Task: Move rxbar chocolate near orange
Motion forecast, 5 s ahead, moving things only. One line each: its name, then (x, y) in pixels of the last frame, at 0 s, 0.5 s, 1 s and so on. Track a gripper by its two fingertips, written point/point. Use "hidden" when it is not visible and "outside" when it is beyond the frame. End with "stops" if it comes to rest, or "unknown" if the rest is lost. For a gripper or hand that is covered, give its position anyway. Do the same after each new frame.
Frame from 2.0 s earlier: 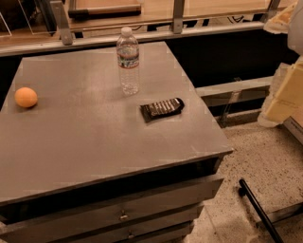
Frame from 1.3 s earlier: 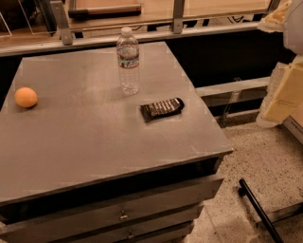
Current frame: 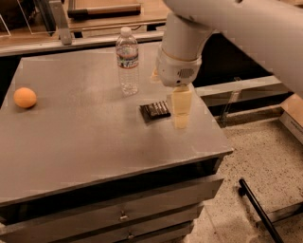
black chocolate rxbar: (162, 110) (162, 110) (162, 110) (162, 110) (163, 111) (163, 111) (163, 111) (161, 107) (160, 106) (154, 100) (140, 88)
robot gripper with yellow fingers: (151, 79)/(180, 127) (149, 83)/(175, 125) (150, 91)/(168, 124) (153, 99)/(163, 120) (148, 88)/(168, 125) (152, 80)/(174, 121) (152, 85)/(171, 119) (156, 96)/(165, 114) (157, 100)/(163, 112) (151, 94)/(157, 107) (135, 81)/(144, 95)

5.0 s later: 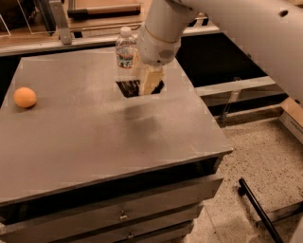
black chocolate rxbar: (140, 88) (122, 83) (108, 82) (94, 83) (81, 84) (70, 83) (61, 85) (55, 90) (53, 94) (53, 97) (53, 101)
robot gripper with yellow fingers: (135, 81)/(144, 95) (117, 74)/(127, 90) (102, 72)/(113, 89) (88, 74)/(102, 90) (74, 75)/(90, 90) (62, 76)/(79, 91) (53, 80)/(71, 95) (46, 84)/(66, 98) (43, 88)/(63, 102) (37, 88)/(64, 105) (25, 78)/(68, 108)

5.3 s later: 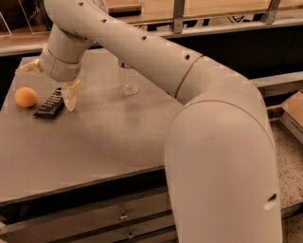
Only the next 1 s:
robot gripper with yellow fingers: (16, 72)/(71, 110) (18, 68)/(77, 109) (22, 59)/(84, 103)

